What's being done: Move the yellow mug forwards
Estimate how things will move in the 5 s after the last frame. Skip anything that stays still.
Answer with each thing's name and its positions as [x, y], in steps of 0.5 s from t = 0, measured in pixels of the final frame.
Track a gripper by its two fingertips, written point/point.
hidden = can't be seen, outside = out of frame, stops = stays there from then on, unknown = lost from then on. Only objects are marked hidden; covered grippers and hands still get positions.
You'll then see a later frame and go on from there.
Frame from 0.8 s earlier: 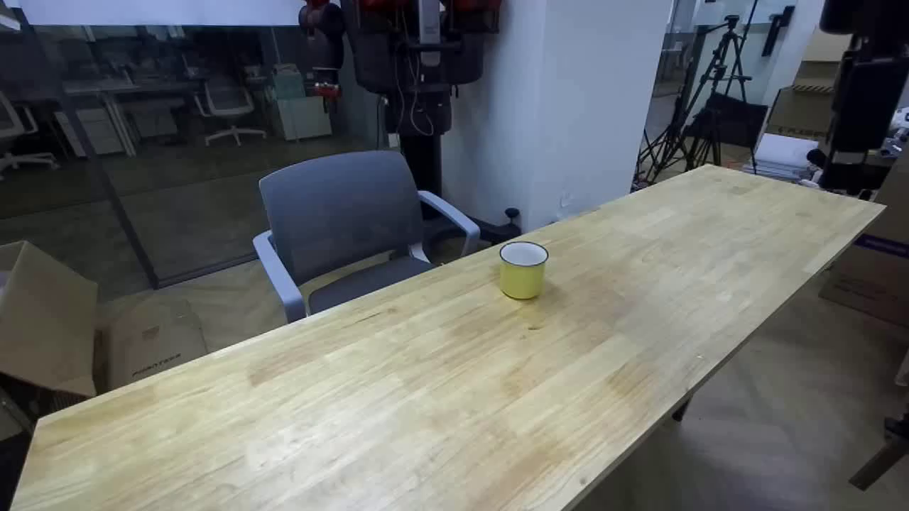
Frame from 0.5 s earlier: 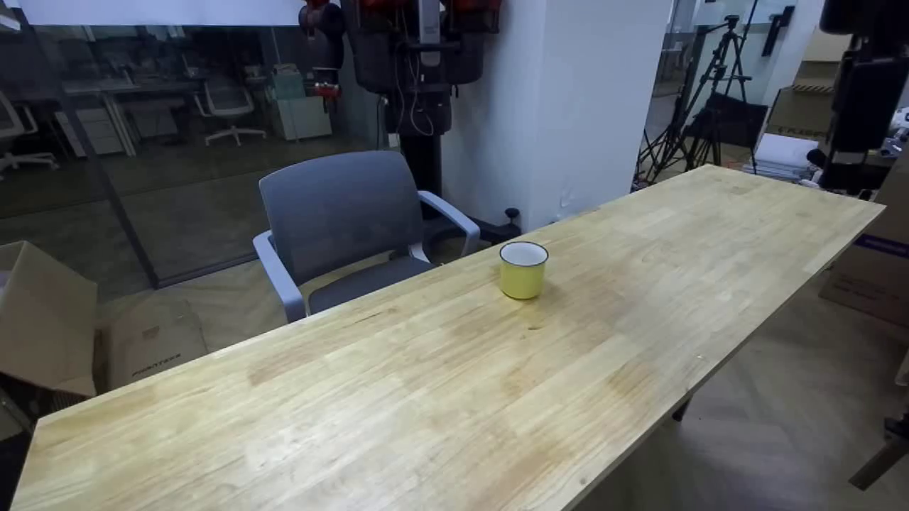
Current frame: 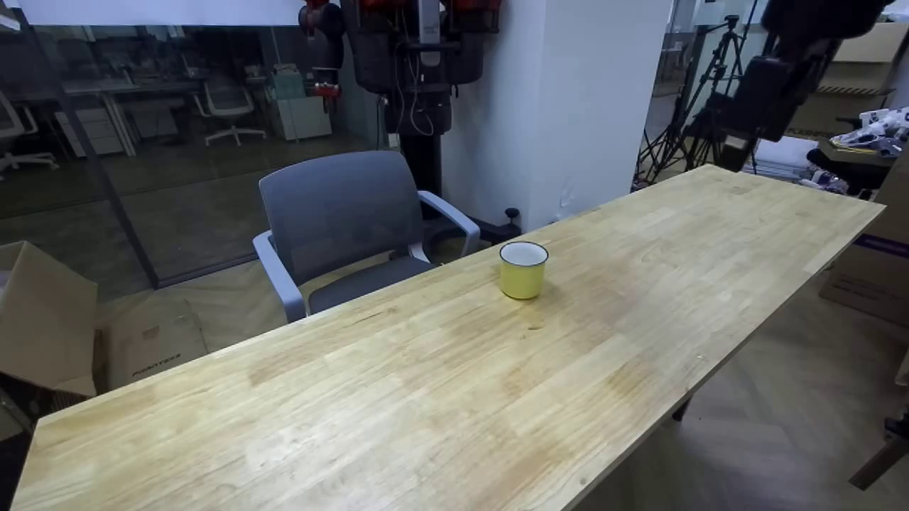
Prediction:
gripper: [764, 137]/[726, 164] [698, 156]/[649, 167] [690, 157]/[640, 165] [663, 182]/[608, 181] [656, 185]/[602, 183] [641, 197]/[590, 195] [626, 209]/[578, 208] [610, 226]/[565, 226] [587, 238]/[544, 241] [580, 250]/[538, 255] [577, 260]/[539, 266]

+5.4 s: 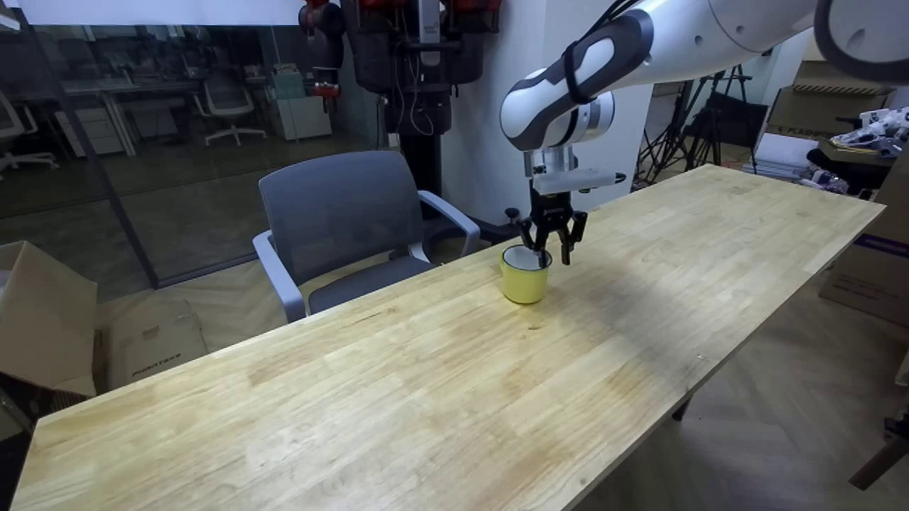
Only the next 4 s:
yellow mug: [525, 274] [528, 275] [527, 285] [525, 297] [525, 308] [535, 335] [548, 365] stops
gripper: [566, 265]/[545, 269] [554, 268]/[550, 269] [556, 274]/[551, 275] [551, 288]/[546, 289] [550, 297]/[545, 298] [563, 327]/[557, 329] [580, 357]/[574, 359] [601, 362]/[577, 368] [619, 334]/[569, 344]

